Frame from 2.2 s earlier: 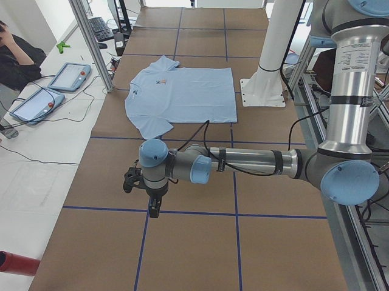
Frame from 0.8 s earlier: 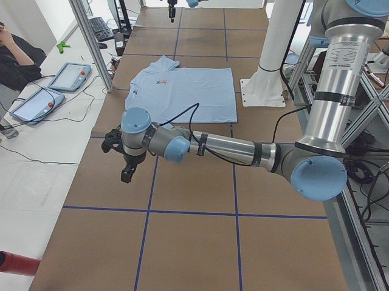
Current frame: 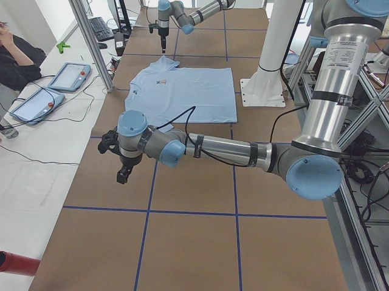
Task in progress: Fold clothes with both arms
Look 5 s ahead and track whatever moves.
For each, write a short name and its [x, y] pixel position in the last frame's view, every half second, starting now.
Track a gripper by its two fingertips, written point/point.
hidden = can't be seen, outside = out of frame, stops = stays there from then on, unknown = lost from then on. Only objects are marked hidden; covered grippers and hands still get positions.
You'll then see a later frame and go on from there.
robot's left gripper: [125, 180]/[136, 162] [124, 180]/[135, 162] [124, 181]/[135, 163] [124, 181]/[135, 163] [125, 181]/[135, 163] [124, 181]/[135, 163] [123, 181]/[134, 163] [120, 173]/[129, 155] [129, 149]/[133, 132] [143, 137]/[144, 123] [146, 139]/[146, 126]
robot's right gripper: [164, 53]/[163, 47] [165, 58]/[163, 52] [164, 59]/[163, 56] [163, 58]/[163, 57] [164, 60]/[164, 60] [157, 68]/[157, 68] [148, 77]/[148, 76] [149, 79]/[149, 73] [156, 66]/[158, 58] [163, 46]/[164, 39] [170, 37]/[169, 30]

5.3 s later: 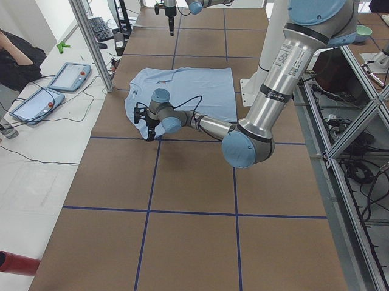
robot's left gripper: [149, 140]/[148, 127] [151, 141]/[151, 129] [149, 143]/[149, 132] [149, 143]/[149, 134] [148, 138]/[148, 137] [149, 125]/[149, 125] [152, 103]/[152, 103] [150, 97]/[150, 96] [155, 97]/[154, 87] [168, 103]/[169, 91] [179, 104]/[181, 91]
robot's right gripper: [173, 36]/[173, 29] [174, 38]/[174, 32] [174, 40]/[175, 34] [174, 40]/[175, 34] [174, 40]/[175, 34] [174, 40]/[175, 34] [174, 40]/[175, 34] [174, 41]/[175, 34] [175, 43]/[176, 37] [188, 57]/[189, 51] [213, 65]/[214, 59]

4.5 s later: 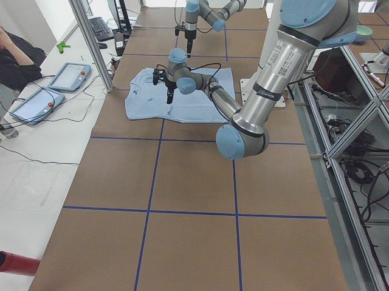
robot's left gripper: [168, 103]/[169, 91] [179, 104]/[181, 91] [180, 102]/[182, 89] [181, 101]/[183, 88] [181, 102]/[183, 89] [181, 103]/[183, 89] [181, 103]/[183, 89] [194, 109]/[193, 95] [221, 118]/[216, 106] [234, 123]/[229, 112] [236, 125]/[230, 115]
robot's right gripper: [189, 58]/[190, 51] [214, 65]/[215, 59] [226, 70]/[227, 64] [228, 72]/[229, 65] [228, 73]/[229, 67] [228, 72]/[228, 70] [228, 70]/[228, 70] [226, 66]/[226, 66] [224, 64]/[224, 64] stops

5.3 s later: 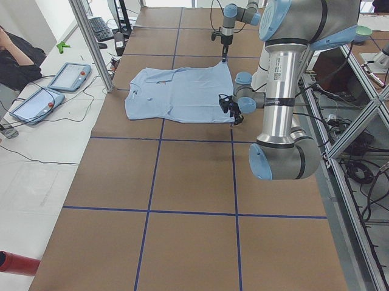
light blue t-shirt: [181, 95] [181, 95] [181, 95] [182, 94] [186, 93] [191, 92] [200, 90] [204, 90] [197, 91] [192, 92] [188, 93]
robot's left gripper: [235, 125]/[231, 117] [235, 124]/[231, 118] [235, 124]/[232, 118] [235, 121]/[233, 119] [234, 117]/[234, 117] [240, 107]/[240, 107] [257, 99]/[257, 99] [260, 95]/[260, 95] [239, 97]/[239, 97] [221, 100]/[221, 100] [202, 101]/[202, 100]
robot's right gripper: [224, 62]/[224, 62] [224, 62]/[224, 62] [224, 62]/[224, 62] [223, 62]/[224, 62] [224, 62]/[224, 62] [231, 59]/[231, 59] [244, 48]/[244, 48] [243, 47]/[243, 47] [222, 50]/[222, 50] [203, 53]/[203, 53] [190, 52]/[190, 52]

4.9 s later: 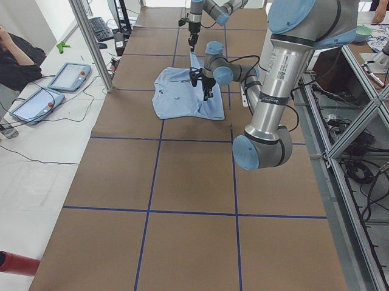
robot's left gripper: [205, 100]/[205, 100] [181, 102]/[181, 102] [166, 111]/[166, 111] [163, 117]/[163, 117] [163, 116]/[163, 116] [163, 114]/[163, 114] [164, 116]/[162, 109] [165, 113]/[162, 101] [168, 106]/[165, 94] stops
robot's right gripper: [192, 52]/[192, 52] [176, 53]/[176, 53] [168, 57]/[168, 57] [166, 58]/[166, 58] [166, 59]/[166, 59] [167, 60]/[167, 60] [166, 62]/[169, 59] [171, 61]/[175, 57] [190, 64]/[193, 60] [199, 68]/[201, 63] [200, 69]/[201, 66]

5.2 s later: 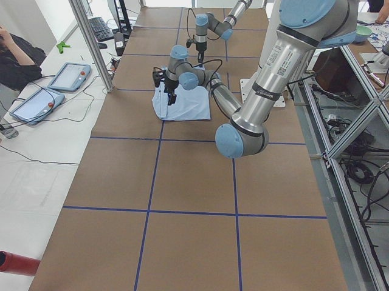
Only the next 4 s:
light blue t-shirt: [182, 93] [188, 89] [198, 86] [209, 82] [211, 81] stops
robot's left gripper: [169, 105]/[166, 93] [169, 105]/[166, 93] [169, 104]/[166, 92] [170, 103]/[166, 91] [187, 104]/[182, 92] [215, 107]/[206, 98] [222, 110]/[214, 102] stops
robot's right gripper: [201, 68]/[201, 67] [209, 63]/[209, 62] [234, 61]/[234, 61] [245, 61]/[245, 59] [226, 56]/[227, 52] [212, 45]/[213, 43] [208, 43]/[209, 42] stops

